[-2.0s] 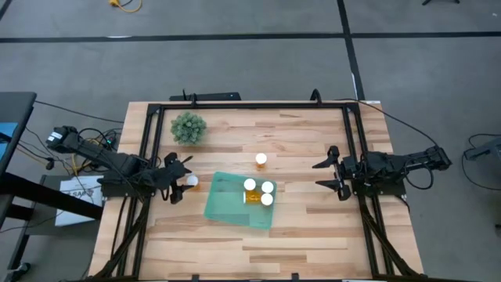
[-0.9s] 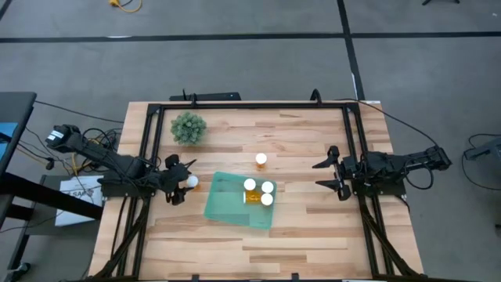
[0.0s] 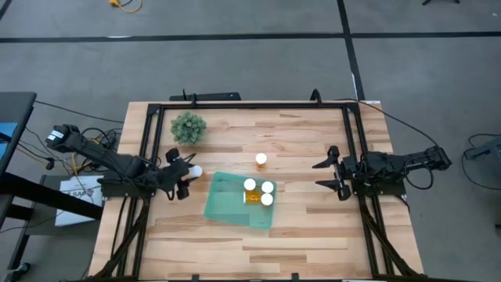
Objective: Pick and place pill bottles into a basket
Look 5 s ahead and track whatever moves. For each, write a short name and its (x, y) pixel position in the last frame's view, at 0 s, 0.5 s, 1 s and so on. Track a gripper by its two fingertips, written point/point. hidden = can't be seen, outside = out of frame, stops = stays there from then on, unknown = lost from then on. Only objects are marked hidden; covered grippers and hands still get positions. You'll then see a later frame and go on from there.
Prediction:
amber pill bottle with white cap: (199, 172) (210, 170) (218, 181) (222, 186) (225, 187) (227, 188) stops
robot's left gripper: (196, 167)/(199, 176) (206, 164)/(208, 174) (217, 179)/(218, 189) (219, 178)/(219, 188) (220, 178)/(220, 188) (227, 181)/(227, 191) (228, 178)/(228, 192) (218, 162)/(221, 177) (219, 146)/(223, 161) (240, 145)/(242, 159) (253, 141)/(254, 155)

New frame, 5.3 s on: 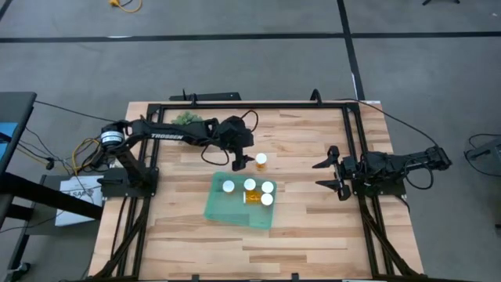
amber pill bottle with white cap: (261, 161) (261, 161) (261, 161) (261, 161) (261, 161) (261, 161) (261, 161) (261, 161) (258, 151) (243, 174) (229, 200)
robot's left gripper: (253, 145)/(254, 159) (259, 148)/(259, 162) (261, 154)/(261, 167) (262, 151)/(262, 165) (263, 151)/(262, 164) (262, 150)/(262, 164) (262, 155)/(261, 168) (262, 157)/(261, 165) (262, 145)/(261, 154) (244, 168)/(242, 177) (231, 195)/(231, 205)

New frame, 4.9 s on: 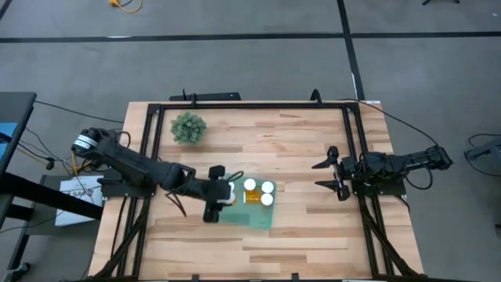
robot's left gripper: (233, 192)/(232, 202) (228, 197)/(227, 206) (224, 197)/(224, 206) (227, 201)/(227, 210) (228, 198)/(227, 210) (227, 193)/(226, 207) (210, 184)/(206, 200) (197, 185)/(192, 201) (190, 181)/(185, 197) (193, 177)/(189, 193) (197, 170)/(194, 186)

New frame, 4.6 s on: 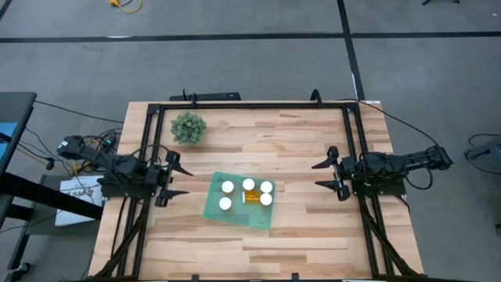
robot's left gripper: (193, 176)/(190, 191) (197, 170)/(195, 185) (198, 170)/(196, 184) (197, 167)/(195, 182) (200, 168)/(198, 183) (195, 168)/(193, 183) stops

